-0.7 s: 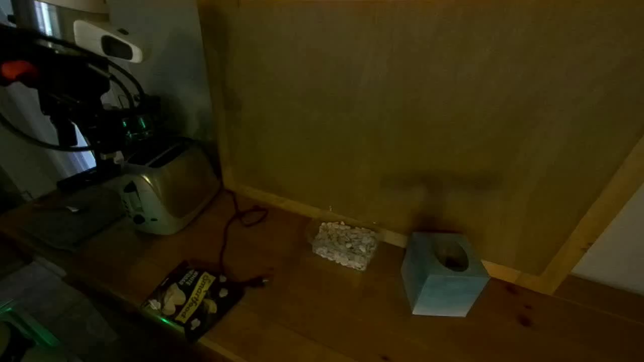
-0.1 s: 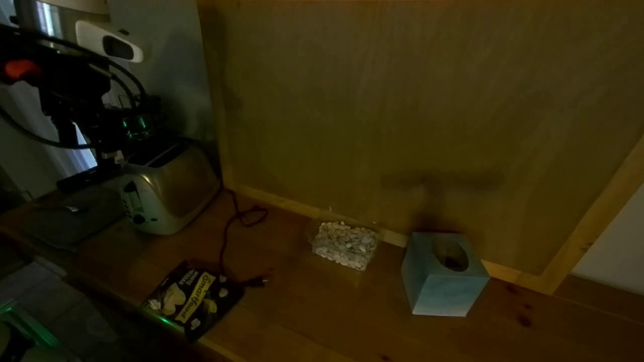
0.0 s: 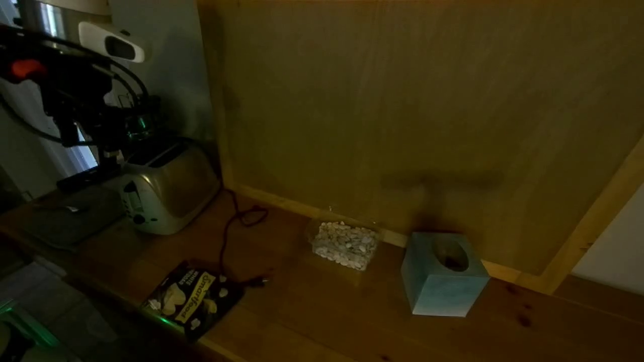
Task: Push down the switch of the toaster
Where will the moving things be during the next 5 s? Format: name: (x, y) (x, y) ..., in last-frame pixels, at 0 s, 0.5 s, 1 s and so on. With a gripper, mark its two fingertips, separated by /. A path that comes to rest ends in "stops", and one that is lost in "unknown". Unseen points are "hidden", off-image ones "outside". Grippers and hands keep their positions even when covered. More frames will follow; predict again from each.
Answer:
toaster lever switch: (129, 187) (129, 187) (129, 187) (129, 187) (129, 188) (130, 192) (131, 197) (132, 201) (133, 203) stops
gripper: (109, 167)/(76, 147) (145, 154)/(110, 148) (157, 170)/(122, 166) (147, 183)/(120, 178) (138, 184)/(130, 183) (128, 186)/(128, 186) (132, 191)/(132, 191) (133, 193)/(133, 193) stops

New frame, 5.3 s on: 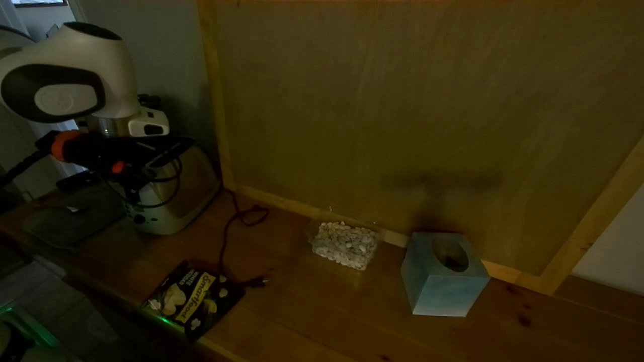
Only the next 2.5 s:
toaster lever switch: (135, 206) (133, 202) (131, 195) (129, 187) stops
gripper: (134, 197)/(133, 197) (133, 198)/(133, 198) (128, 198)/(125, 197) (129, 187)/(105, 184) (129, 172)/(91, 169) (132, 149)/(94, 149)

